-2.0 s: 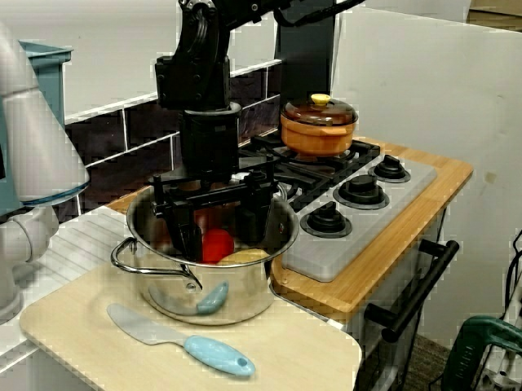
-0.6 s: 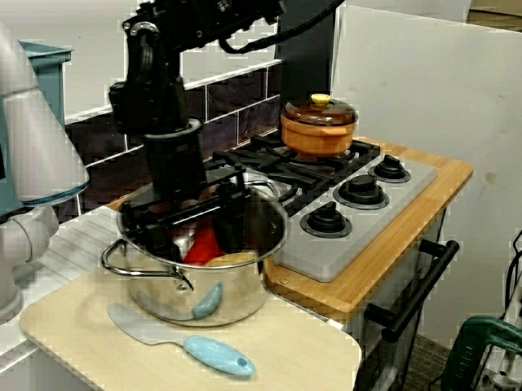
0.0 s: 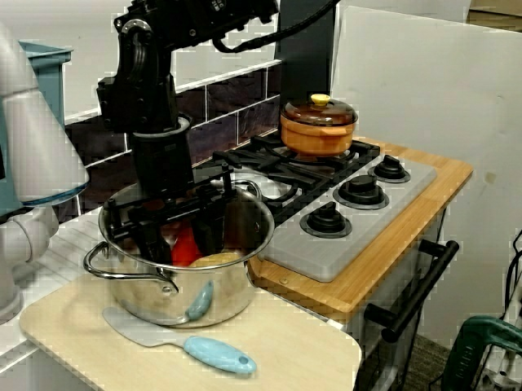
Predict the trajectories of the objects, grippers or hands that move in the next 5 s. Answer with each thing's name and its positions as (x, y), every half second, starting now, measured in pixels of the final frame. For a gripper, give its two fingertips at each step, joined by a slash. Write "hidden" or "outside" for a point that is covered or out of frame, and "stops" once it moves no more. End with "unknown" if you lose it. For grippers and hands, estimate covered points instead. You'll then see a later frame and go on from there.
red chili pepper: (184, 251) (181, 256) (184, 261) (194, 264) (197, 270) (200, 275) (202, 275) (204, 275) (206, 269) (207, 257) (206, 248)
stainless steel pot: (184, 251) (184, 252) (188, 257) (197, 265) (200, 268) (203, 271) (208, 273) (213, 274) (216, 277) (214, 277) (211, 275)
toy chicken drumstick: (208, 270) (208, 271) (210, 276) (216, 285) (221, 286) (226, 287) (228, 286) (230, 284) stops
toy knife with blue handle: (179, 340) (179, 340) (178, 345) (176, 353) (177, 355) (177, 357) (178, 358) (178, 359) (179, 362) stops
black robot gripper: (161, 269)/(212, 254) (178, 264)/(207, 256) (181, 268)/(212, 262) (167, 283)/(227, 272) (164, 287)/(234, 277) (163, 290)/(240, 281) (170, 290)/(239, 280) (177, 291)/(238, 280) (181, 286)/(239, 276) (182, 275)/(240, 265) (183, 266)/(239, 255)

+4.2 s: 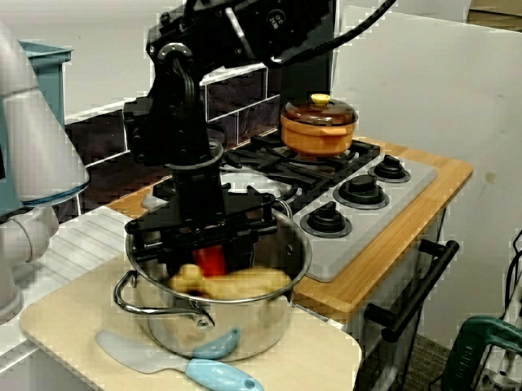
red chili pepper: (208, 262) (207, 253) (206, 244) (205, 235) (212, 201) (221, 162) (230, 122) (251, 75) (273, 52) (294, 36) (314, 20)
stainless steel pot: (216, 278) (213, 276) (210, 274) (206, 272) stops
black robot gripper: (182, 281)/(241, 272) (183, 271)/(240, 261) (183, 262)/(239, 250) (184, 252)/(238, 239) (192, 219)/(244, 208) (201, 179)/(252, 171) (211, 140)/(261, 134) (230, 93)/(280, 88) (252, 70)/(301, 66) (273, 53)/(321, 52) (294, 37)/(341, 37)

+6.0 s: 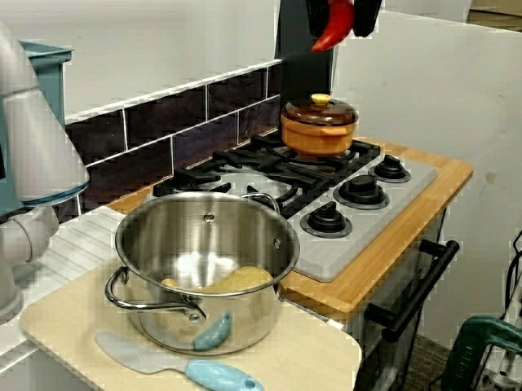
red chili pepper: (337, 20) (340, 37) (335, 59) (315, 92) (288, 114) (264, 131) (259, 142) (254, 154) (251, 161) (251, 164) (252, 166)
black robot gripper: (317, 36)/(363, 36) (323, 52)/(365, 55) (319, 74)/(358, 78) (299, 104)/(337, 109) (272, 124)/(310, 130) (249, 141)/(286, 146) (244, 151)/(280, 157) (239, 162)/(275, 169) (236, 169)/(272, 176) stops

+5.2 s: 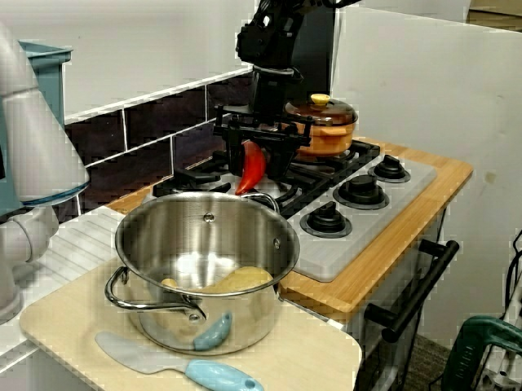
black robot gripper: (236, 173)/(276, 179) (232, 166)/(279, 170) (231, 156)/(284, 158) (235, 140)/(289, 141) (259, 132)/(313, 133) (288, 125)/(341, 126) (316, 119)/(369, 120) (316, 113)/(367, 112) (316, 106)/(365, 105) (315, 101)/(363, 99) (310, 100)/(357, 98)

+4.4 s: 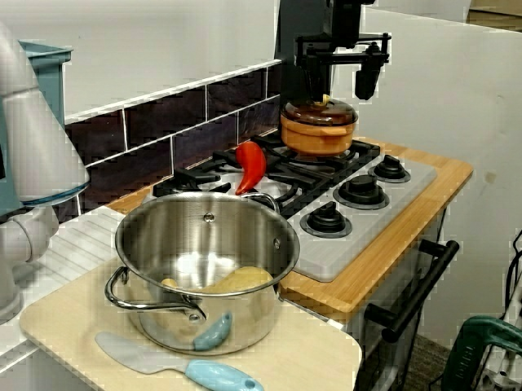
glass lid with yellow knob: (320, 111) (320, 111) (320, 111) (320, 111) (320, 111) (320, 111) (319, 111) (319, 111) (320, 111) (319, 103) (319, 94)
black robot gripper: (316, 101)/(364, 99) (311, 100)/(358, 98) (306, 99)/(352, 98) (303, 100)/(349, 100) (303, 103)/(348, 103) (302, 106)/(347, 106) (299, 105)/(345, 104) (305, 106)/(341, 104) (310, 107)/(336, 104) (309, 98)/(335, 95) (309, 89)/(335, 86)

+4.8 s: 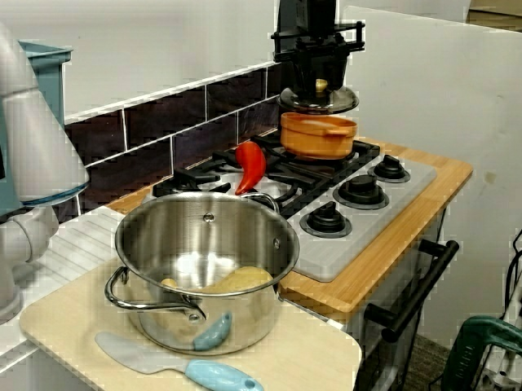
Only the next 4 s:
glass lid with yellow knob: (318, 98) (319, 89) (321, 81) (322, 73) (323, 66) (324, 53) (325, 41) (326, 31) (327, 22)
black robot gripper: (308, 93)/(334, 90) (309, 84)/(337, 81) (310, 76)/(339, 72) (311, 68)/(341, 63) (312, 59)/(343, 55) (312, 46)/(344, 41) (313, 34)/(346, 29) (314, 23)/(347, 18) (315, 12)/(348, 8)

